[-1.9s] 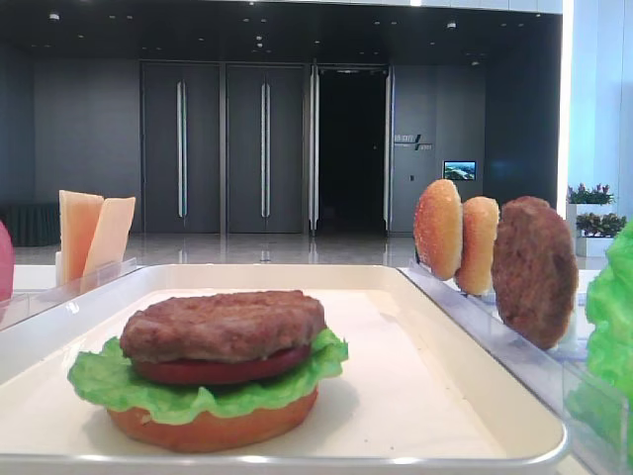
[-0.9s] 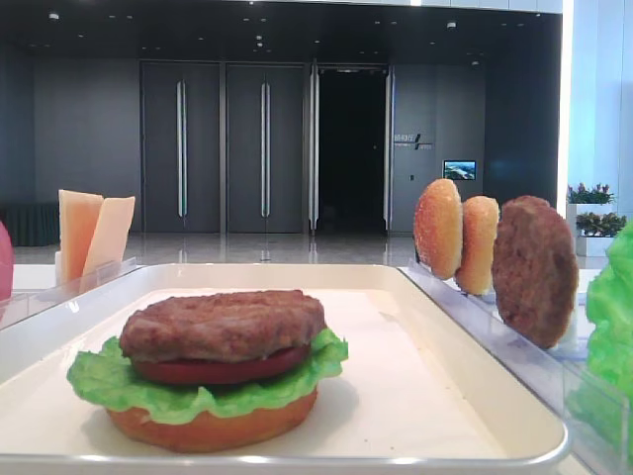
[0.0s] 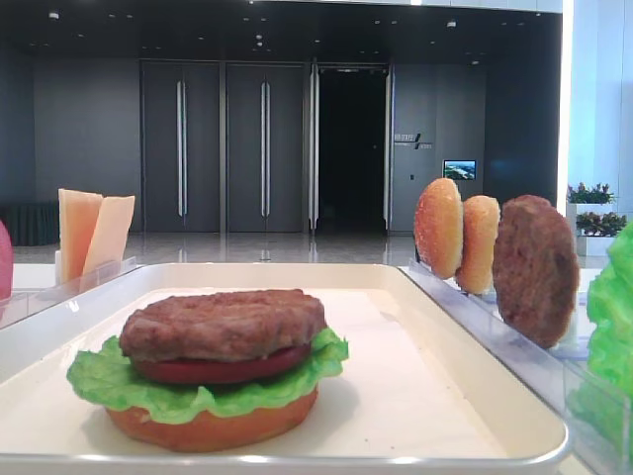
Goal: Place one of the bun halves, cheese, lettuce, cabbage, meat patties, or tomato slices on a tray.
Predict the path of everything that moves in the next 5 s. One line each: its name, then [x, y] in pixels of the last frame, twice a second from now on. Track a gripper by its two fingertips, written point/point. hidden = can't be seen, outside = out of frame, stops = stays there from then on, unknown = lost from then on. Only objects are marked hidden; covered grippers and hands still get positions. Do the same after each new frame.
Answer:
robot's left gripper: outside outside outside outside outside/[12, 85] outside/[10, 110] [27, 106]/[79, 113] [109, 140]/[162, 144] [125, 168]/[179, 170] [125, 193]/[179, 196] [126, 197]/[169, 200]

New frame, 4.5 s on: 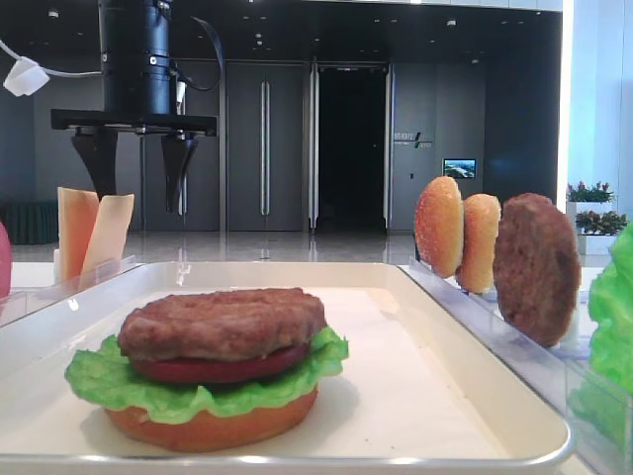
pale orange cheese slice: [107, 242] [109, 244] [111, 245] [112, 245] [112, 246] [113, 248] [114, 250] [116, 249] [120, 240] [129, 211] [154, 162]
robot's left gripper: [125, 193]/[179, 196] [126, 197]/[169, 200] [130, 199]/[173, 201] [136, 200]/[177, 201] [136, 201]/[177, 202] [135, 209]/[171, 210] [144, 211]/[163, 211] [149, 210]/[151, 210] [147, 202]/[149, 202] [148, 164]/[150, 164] [161, 114]/[163, 114]

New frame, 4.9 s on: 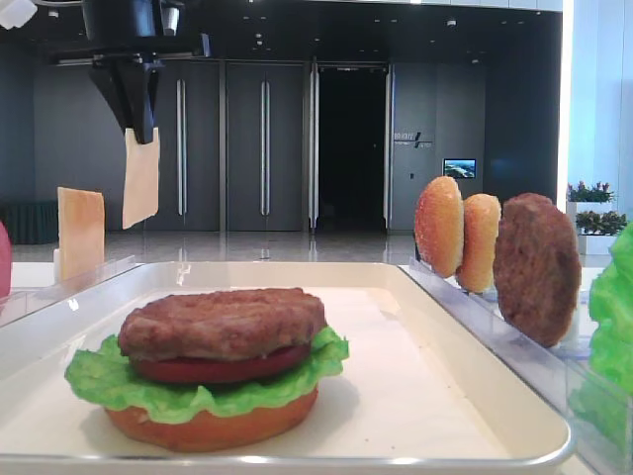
pale orange cheese slice: [140, 177] [196, 113] [233, 82] [260, 71] [210, 107] [212, 155] [266, 197] [253, 222] [233, 236] [222, 242] [215, 248]
robot's left gripper: [153, 127]/[155, 127] [201, 64]/[203, 63] outside [271, 13]/[272, 11] [204, 42]/[206, 40] [230, 86]/[233, 84] [266, 144]/[268, 142] [253, 159]/[255, 157] [223, 179]/[225, 177] [211, 187]/[214, 185] [198, 194]/[206, 190]

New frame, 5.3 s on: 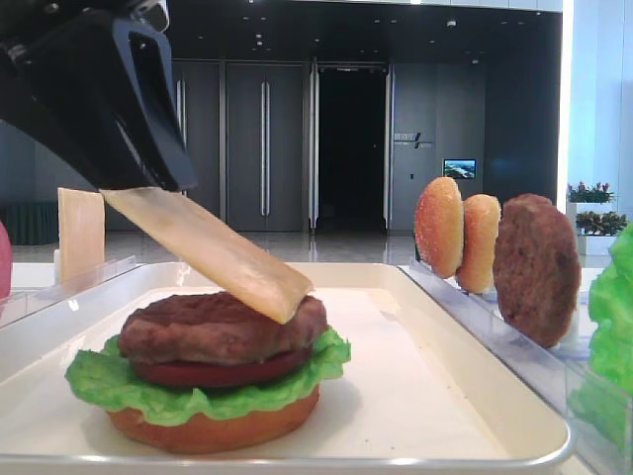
pale orange cheese slice: [213, 252] [198, 300] stops
robot's left gripper: [178, 205]/[211, 186] [144, 223]/[227, 177] [83, 217]/[189, 172] outside/[51, 128] outside/[65, 97] outside outside outside stops

